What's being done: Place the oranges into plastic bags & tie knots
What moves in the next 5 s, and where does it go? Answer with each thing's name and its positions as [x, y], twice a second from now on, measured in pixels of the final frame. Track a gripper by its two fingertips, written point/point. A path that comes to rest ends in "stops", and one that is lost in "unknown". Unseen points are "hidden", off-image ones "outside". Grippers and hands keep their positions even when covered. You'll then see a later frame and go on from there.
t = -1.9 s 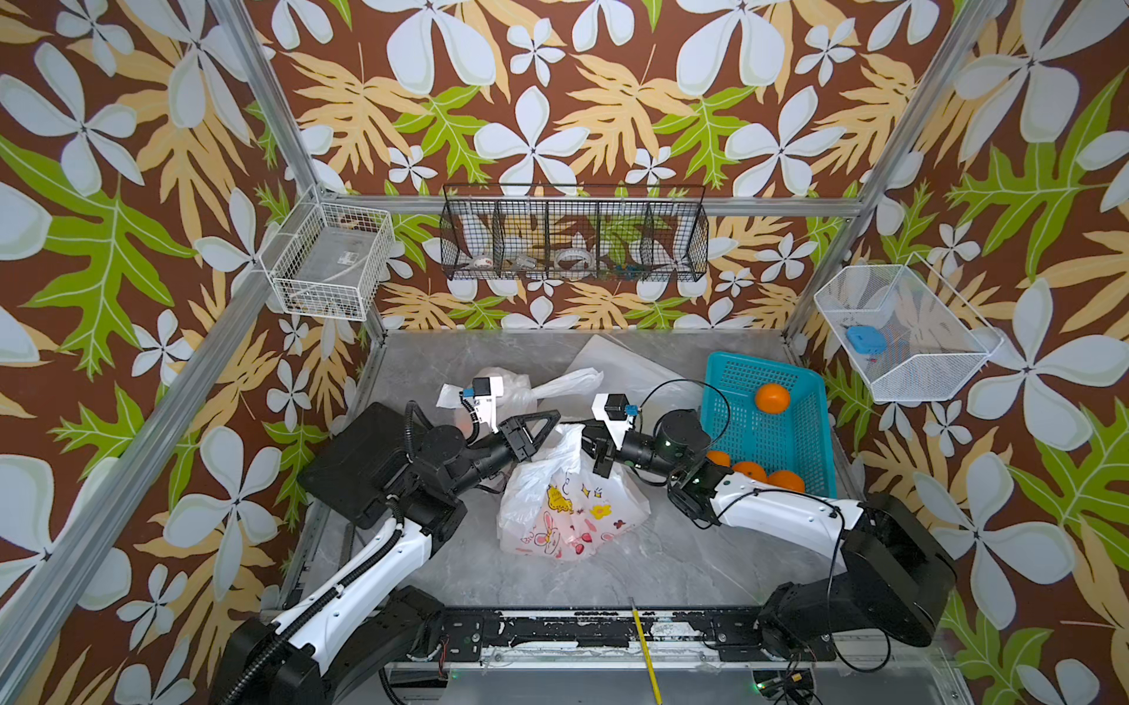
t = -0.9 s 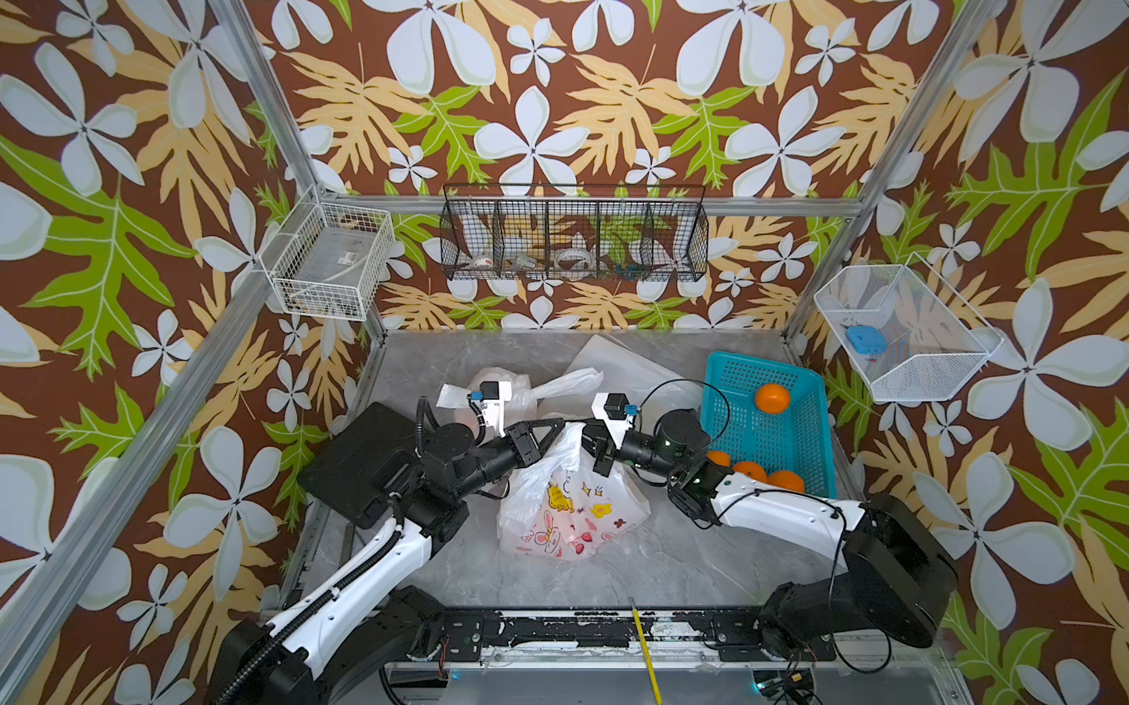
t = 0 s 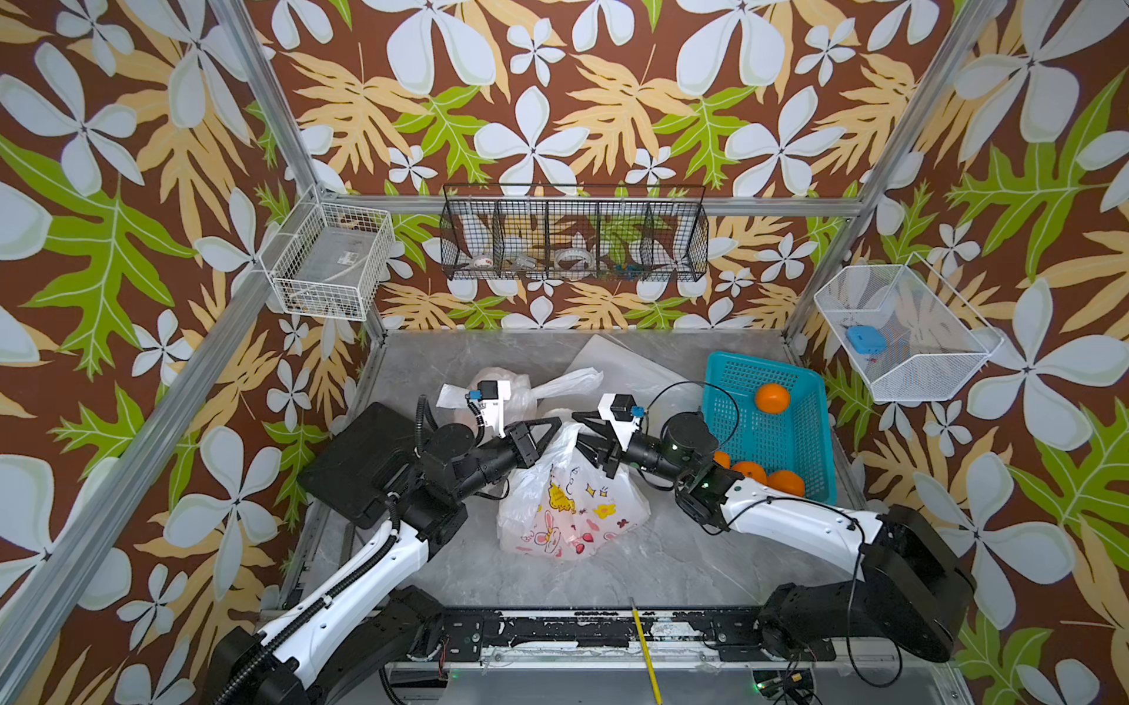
printed white plastic bag: [571, 497] [571, 493] [570, 493] [567, 493] [561, 493] [567, 495] [568, 497] [569, 494] [583, 475] [562, 464] [543, 453]
knotted white plastic bag: [503, 407] [503, 407] [503, 407] [503, 407] [503, 407] [503, 407] [503, 407] [503, 407] [502, 407] [491, 405] [479, 403]
robot's left gripper: [559, 421]/[560, 421] [558, 423]/[559, 423] [557, 424]/[558, 424] [555, 422]/[556, 422] [530, 412]/[531, 412] [506, 425]/[508, 424] [509, 436]/[535, 424] [516, 421]/[517, 421] [480, 439]/[481, 439] [475, 435]/[476, 434] [427, 418]/[428, 417]
robot's right gripper: [563, 434]/[572, 416] [611, 447]/[625, 427] [549, 482]/[569, 463] [558, 463]/[563, 459] [606, 453]/[607, 453] [639, 452]/[640, 452] [626, 456]/[627, 455] [631, 452]/[632, 451] [676, 446]/[677, 445] [682, 441]/[683, 441] [626, 431]/[627, 430]

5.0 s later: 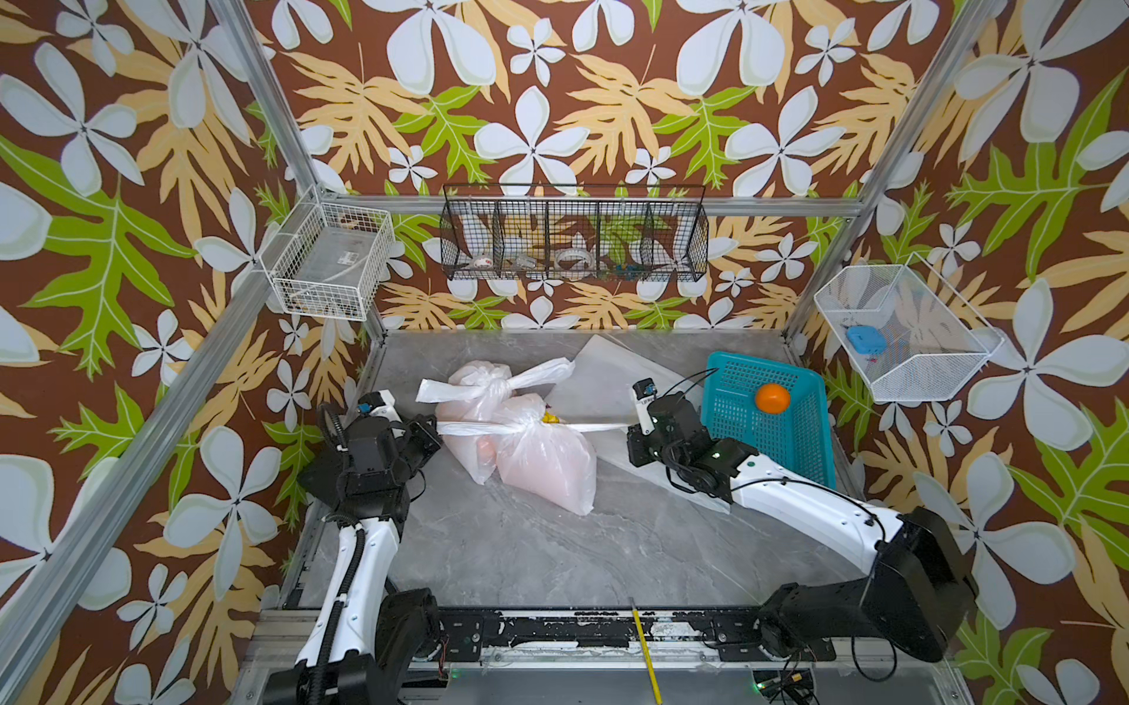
printed white plastic bag: [543, 453] [533, 453] [523, 453] stops
knotted white plastic bag: [480, 404] [473, 400] [466, 395] stops
white plastic bag: [628, 402] [628, 402] [628, 402] [628, 402] [628, 402] [627, 402] [622, 404] [613, 406] [604, 408] [603, 410] [616, 412]
teal plastic basket: [766, 427] [766, 427] [766, 427] [766, 427] [766, 427] [766, 427] [762, 430] [751, 441] [739, 453] [742, 456] [767, 446]
orange: [773, 398] [773, 398] [773, 398] [773, 398] [773, 398] [773, 398] [766, 400] [739, 408] [713, 415] [708, 416] [737, 407]
orange: hidden hidden hidden [716, 464] [716, 464] [716, 464] [718, 469] [725, 490] [732, 511] [741, 518] [753, 506]
orange: hidden hidden hidden [748, 476] [748, 476] [748, 476] [749, 479] [753, 491] [756, 502] [764, 508] [778, 505]
robot's left gripper: [431, 418]/[432, 417] [398, 409]/[410, 397] [450, 367]/[475, 363] [627, 403]/[653, 415] [660, 422]/[683, 435] [665, 424]/[685, 434] [671, 432]/[674, 433] [645, 403]/[647, 403] [634, 378]/[636, 379] [624, 377]/[626, 377] [615, 377]/[617, 378]
robot's right gripper: [631, 430]/[632, 429] [596, 434]/[615, 427] [694, 418]/[737, 421] [728, 430]/[771, 441] [736, 429]/[781, 440] [741, 433]/[787, 443] [741, 435]/[788, 445] [736, 435]/[782, 444] [689, 443]/[723, 442] [671, 483]/[700, 479] [696, 459]/[709, 461]

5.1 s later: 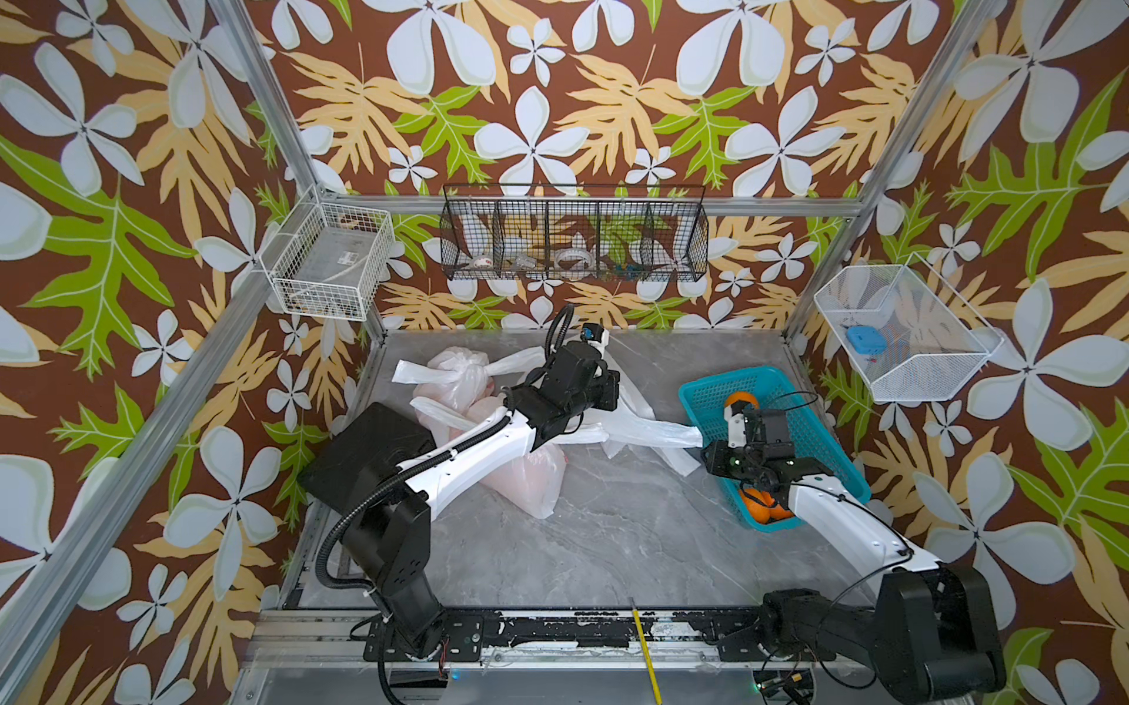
white plastic bag: [617, 412] [626, 416] [626, 414] [631, 413] [644, 397] [653, 402] [656, 407] [650, 410] [638, 413] [625, 416] [623, 416]
robot's left gripper: [613, 378]/[615, 378] [609, 363]/[611, 363] [614, 365]/[616, 365] [612, 367]/[613, 367] [583, 382]/[607, 392] [618, 420]/[647, 444] [647, 405]/[673, 425] [641, 387]/[643, 389] [647, 392]/[649, 393] [632, 371]/[633, 372] [629, 372]/[631, 373]
robot's right gripper: [701, 454]/[714, 457] [692, 416]/[721, 420] [662, 456]/[688, 456] [656, 454]/[660, 454] [673, 399]/[675, 399] [668, 394]/[670, 394] [669, 396]/[671, 395] [699, 392]/[701, 392] [711, 376]/[739, 371] [737, 402]/[779, 413] [730, 403]/[771, 413]

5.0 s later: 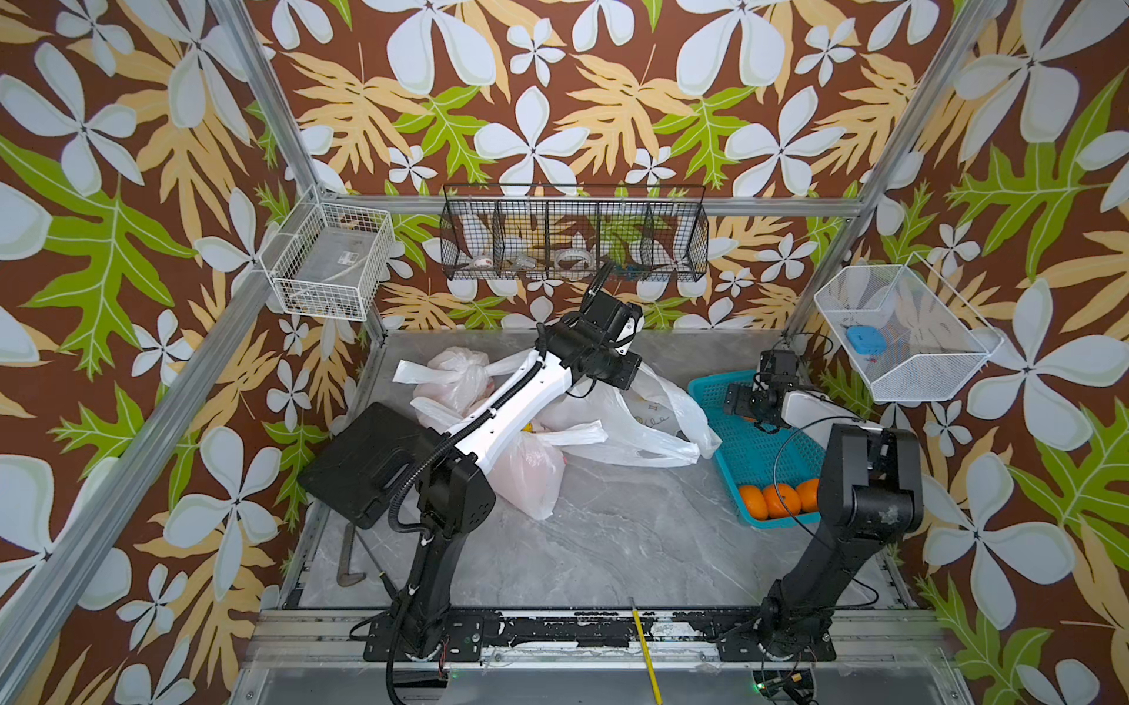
white plastic bag: [623, 416] [623, 416] [623, 417] [627, 418] [636, 419] [645, 421] [643, 408] [638, 392] stops
orange: [748, 405] [743, 405] [711, 408] [665, 414] hidden hidden hidden hidden hidden hidden hidden
robot's left gripper: [629, 372]/[631, 373] [628, 373]/[630, 374] [628, 373]/[630, 374] [634, 373]/[636, 374] [628, 369]/[630, 370] [627, 374]/[629, 374] [630, 359]/[631, 360] [589, 338]/[590, 338] stops
robot's right gripper: [730, 403]/[771, 412] [739, 403]/[764, 409] [698, 396]/[722, 396] [640, 408]/[662, 406] [633, 389]/[668, 385] [708, 421]/[749, 427] [657, 447]/[688, 441] [674, 449]/[706, 439] [722, 475]/[762, 486] [719, 452]/[760, 464] [691, 460]/[724, 471]

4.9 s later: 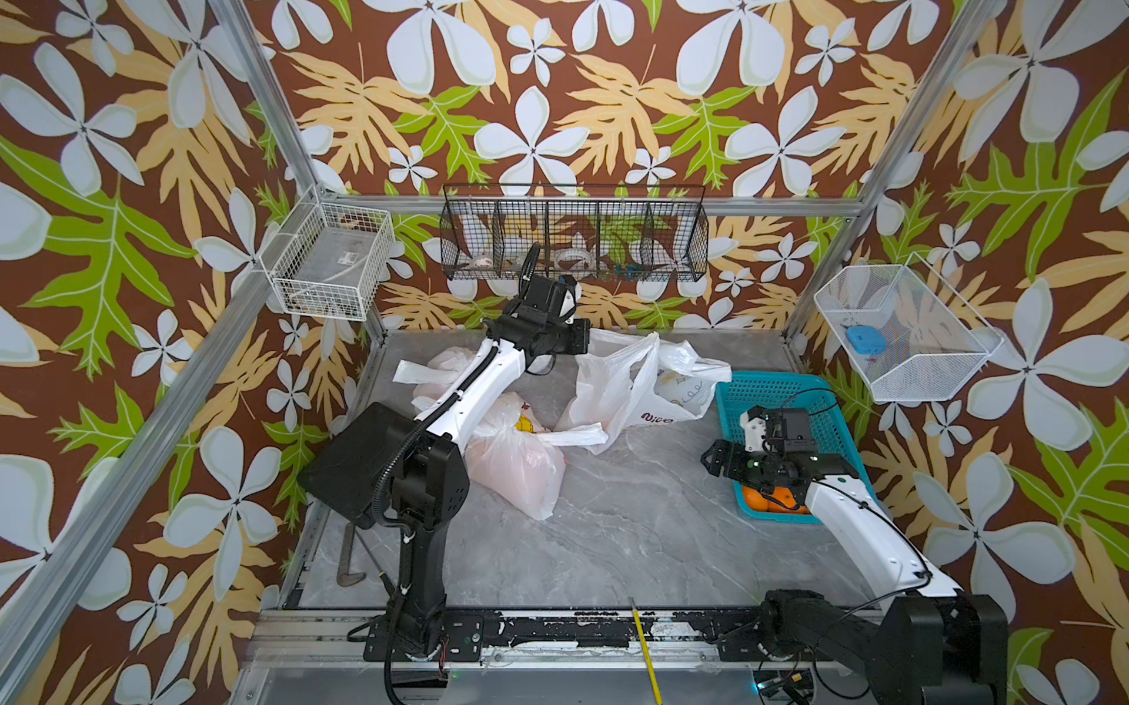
teal plastic basket: [788, 444] [774, 449] [768, 449] stops
orange: [755, 495] [724, 488] [718, 485] [715, 471] [708, 436] [702, 409] hidden hidden hidden hidden hidden
orange: [781, 497] [755, 498] [750, 498] [749, 495] [749, 490] [748, 486] [748, 486] [748, 488] [746, 488] [730, 439] [676, 383]
robot's right gripper: [701, 459]/[736, 471] [709, 445]/[745, 457] [711, 484]/[742, 493] [705, 491]/[734, 498] [720, 461]/[739, 465] [681, 393]/[697, 395] [688, 387]/[725, 391] [736, 466]/[778, 479] [728, 485]/[757, 493] [719, 441]/[737, 445] [666, 378]/[681, 380]

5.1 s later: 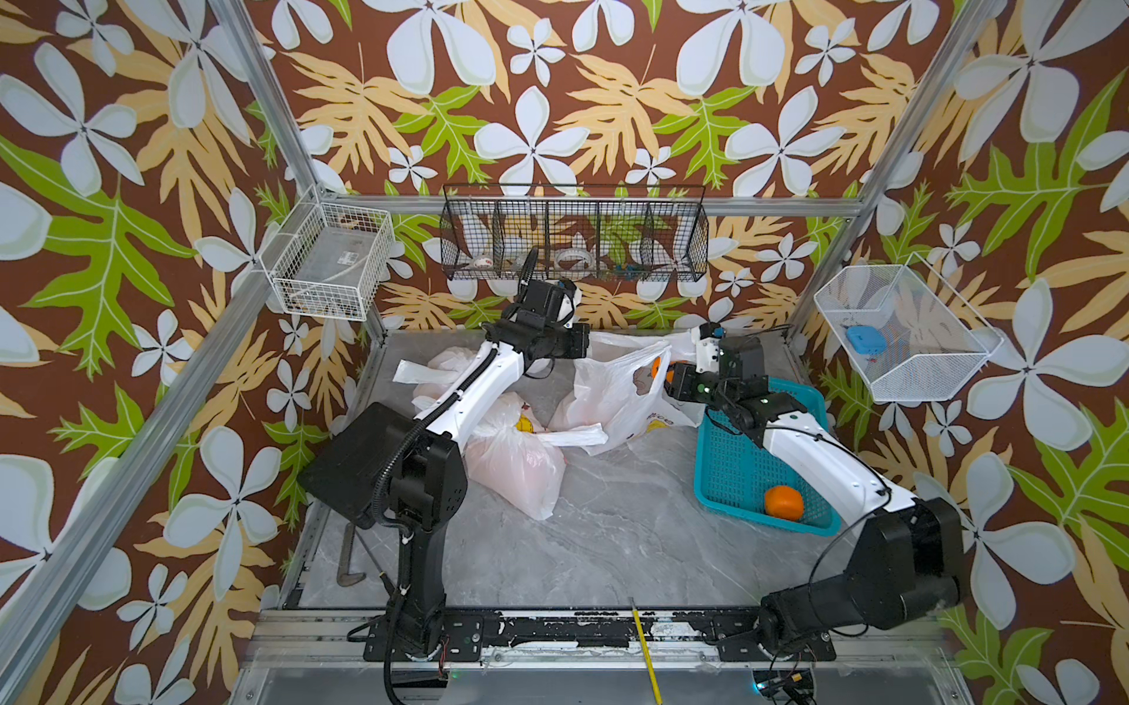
orange: [783, 502] [783, 502] [783, 502] [773, 499] [764, 469] [705, 406] [679, 374] hidden hidden hidden [628, 414]
robot's left gripper: [588, 343]/[590, 343] [587, 342]/[588, 342] [587, 341]/[588, 341] [588, 342]/[589, 342] [588, 343]/[589, 343] [590, 344]/[591, 344] [590, 345]/[592, 345] [591, 342]/[592, 342] [592, 342]/[593, 342] [592, 343]/[593, 343] [562, 315]/[586, 322]
robot's right gripper: [659, 372]/[676, 375] [685, 381]/[720, 384] [756, 458]/[801, 474] [756, 490]/[796, 506] [755, 471]/[781, 483] [686, 393]/[706, 402] [658, 364]/[689, 375] [699, 407]/[736, 408] [681, 380]/[711, 363] [684, 384]/[690, 379] [680, 346]/[681, 345]

